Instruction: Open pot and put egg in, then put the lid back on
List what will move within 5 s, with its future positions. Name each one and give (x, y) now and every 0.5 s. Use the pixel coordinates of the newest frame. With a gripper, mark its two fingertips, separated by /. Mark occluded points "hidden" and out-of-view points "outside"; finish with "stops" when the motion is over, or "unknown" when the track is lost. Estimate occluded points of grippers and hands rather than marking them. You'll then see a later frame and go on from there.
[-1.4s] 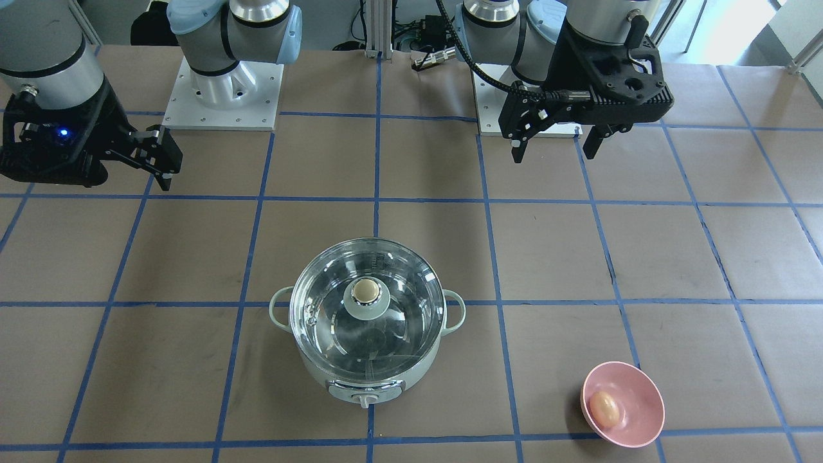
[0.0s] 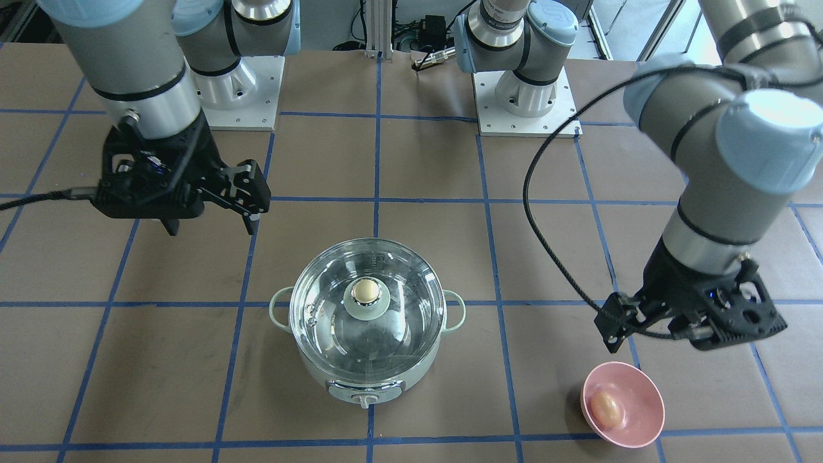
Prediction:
glass pot lid with knob: (366, 306) (366, 306) (366, 306) (366, 306) (366, 306) (367, 307) (368, 307) (306, 285) (210, 260) (127, 240) (115, 236)
brown egg: (604, 409) (604, 409) (604, 409) (604, 409) (604, 409) (607, 410) (611, 412) (614, 413) (619, 413) (623, 405) (626, 375)
robot's left gripper: (670, 329)/(611, 341) (683, 381)/(628, 393) (671, 414)/(619, 424) (656, 416)/(603, 419) (655, 414)/(603, 416) (652, 407)/(601, 410) (646, 407)/(596, 409) (640, 407)/(595, 409) (630, 409)/(601, 410) (632, 410)/(607, 411) (648, 378)/(620, 379)
robot's right gripper: (248, 232)/(177, 231) (344, 274)/(278, 275) (384, 300)/(324, 299) (396, 300)/(338, 299) (396, 297)/(343, 295) (386, 297)/(355, 296) (384, 292)/(353, 291) (335, 264)/(300, 264) (213, 243)/(176, 242) (137, 218)/(97, 217) (125, 215)/(86, 214)

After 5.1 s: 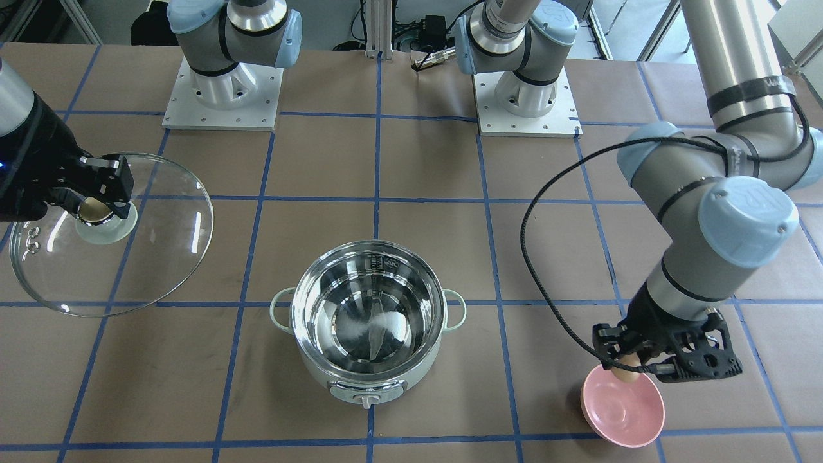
glass pot lid with knob: (112, 235) (99, 234) (87, 233) (83, 232) (83, 230) (116, 237) (184, 254) (249, 272) (302, 295) (355, 318) (363, 316)
brown egg: (626, 368) (514, 339) (401, 310) (358, 306) (339, 311) (330, 312) (331, 307) (332, 304) hidden hidden hidden
robot's left gripper: (637, 366)/(608, 368) (500, 316)/(471, 321) (392, 294)/(365, 297) (388, 291)/(346, 296) (426, 250)/(370, 257) (517, 157)/(457, 164) (556, 127)/(496, 134) (562, 134)/(500, 139) stops
robot's right gripper: (124, 215)/(83, 215) (96, 215)/(56, 215) (88, 213)/(48, 214) (86, 212)/(46, 213) (86, 212)/(46, 213) (101, 207)/(60, 208) (203, 221)/(163, 225) (267, 247)/(228, 252) (338, 282)/(303, 286) (366, 299)/(332, 302) (376, 303)/(343, 306)

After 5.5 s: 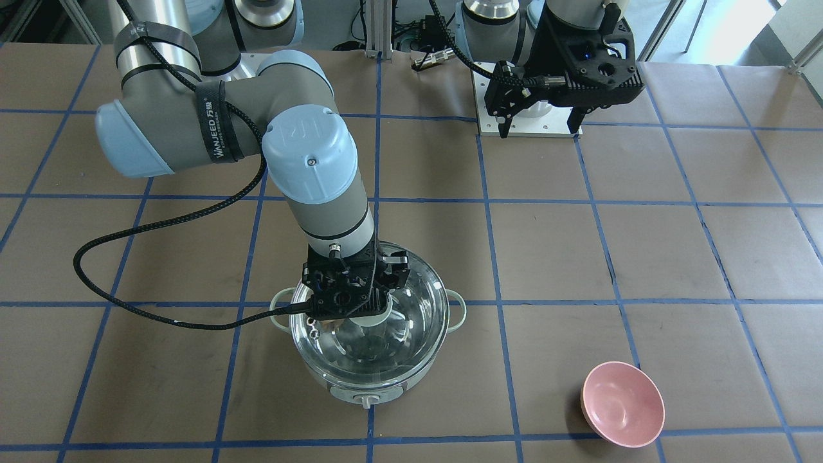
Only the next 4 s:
robot's left gripper: (566, 131)/(504, 136) (567, 131)/(504, 136) (568, 132)/(505, 137) (569, 130)/(507, 135) (567, 128)/(504, 132) (567, 132)/(504, 137) (569, 132)/(506, 137) (561, 146)/(497, 148) (556, 157)/(492, 157)
robot's right gripper: (385, 301)/(353, 304) (381, 295)/(350, 298) (378, 288)/(347, 290) (380, 288)/(348, 291) (383, 265)/(323, 270) (276, 228)/(207, 230) (200, 198)/(127, 195) stops

